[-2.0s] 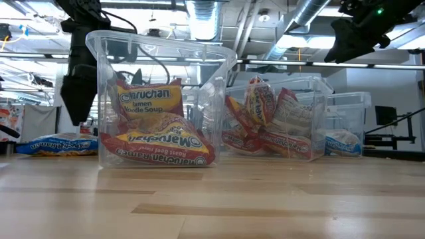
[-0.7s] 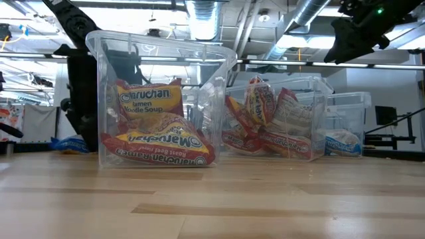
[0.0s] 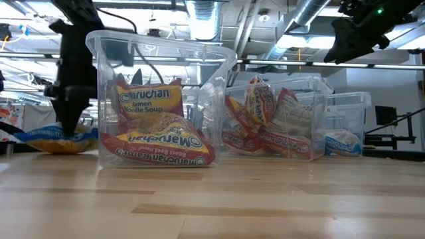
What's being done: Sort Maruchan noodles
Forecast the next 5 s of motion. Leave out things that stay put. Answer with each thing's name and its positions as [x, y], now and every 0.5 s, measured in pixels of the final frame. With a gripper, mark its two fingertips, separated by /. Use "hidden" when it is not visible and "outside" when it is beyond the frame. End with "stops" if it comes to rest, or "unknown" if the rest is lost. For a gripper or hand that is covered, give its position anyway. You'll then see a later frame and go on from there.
blue Maruchan noodle packet: [58, 138] [92, 100] [151, 65] [211, 30] [254, 36] [287, 57] [300, 83] [314, 113] [324, 127] stops
robot's left gripper: [70, 134]/[70, 134] [95, 93]/[95, 93] [154, 26]/[154, 26] [213, 15]/[213, 15] [251, 21]/[251, 21] [287, 56]/[287, 56] [295, 67]/[296, 66] [291, 69]/[300, 60] [248, 46]/[253, 34] [184, 5]/outside outside
robot's right gripper: [323, 63]/[335, 64] [323, 63]/[335, 64] [323, 63]/[335, 64] [323, 63]/[335, 64] [319, 58]/[331, 61] [315, 52]/[326, 56] [315, 52]/[326, 56] [314, 51]/[325, 55] [314, 51]/[325, 55] [312, 46]/[322, 52] [285, 32]/[292, 44]

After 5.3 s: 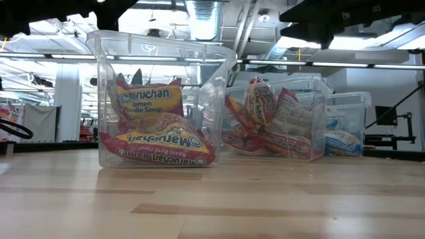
robot's right gripper: [279, 19]/[280, 33] [278, 15]/[279, 30] [278, 17]/[279, 30] [278, 21]/[281, 33] [276, 27]/[280, 38] [276, 28]/[280, 39] [277, 34]/[281, 44] [276, 38]/[281, 47] [275, 43]/[281, 51] stops

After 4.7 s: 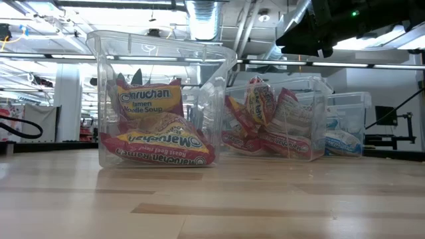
blue Maruchan noodle packet: hidden hidden hidden hidden [198, 18] [258, 48] [294, 72] [306, 76] hidden hidden hidden
robot's left gripper: outside outside outside outside outside [251, 46]/[251, 46] [298, 55]/[298, 55] [299, 57]/[302, 54] [268, 43]/[270, 31] [245, 5]/outside [184, 7]/outside
robot's right gripper: [275, 44]/[281, 52] [275, 44]/[281, 52] [275, 44]/[281, 52] [276, 22]/[280, 34] outside outside outside outside outside outside outside

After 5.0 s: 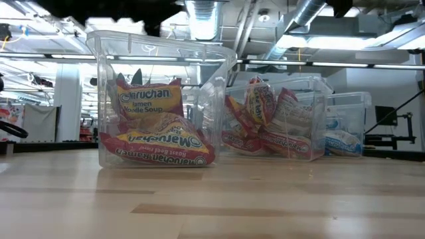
robot's left gripper: [184, 7]/outside [127, 9]/[126, 9] [98, 18]/[98, 18] [89, 39]/[89, 39] [92, 37]/[92, 37] [93, 35]/[93, 35] [91, 52]/[91, 52] [102, 63]/[102, 63] [100, 58]/[100, 58] stops
robot's right gripper: outside outside outside [312, 16]/[311, 20] [340, 24]/[340, 24] [335, 40]/[335, 40] [332, 68]/[332, 69] [333, 76]/[333, 76] [336, 72]/[334, 74] [339, 53]/[337, 55] [339, 56]/[337, 58]

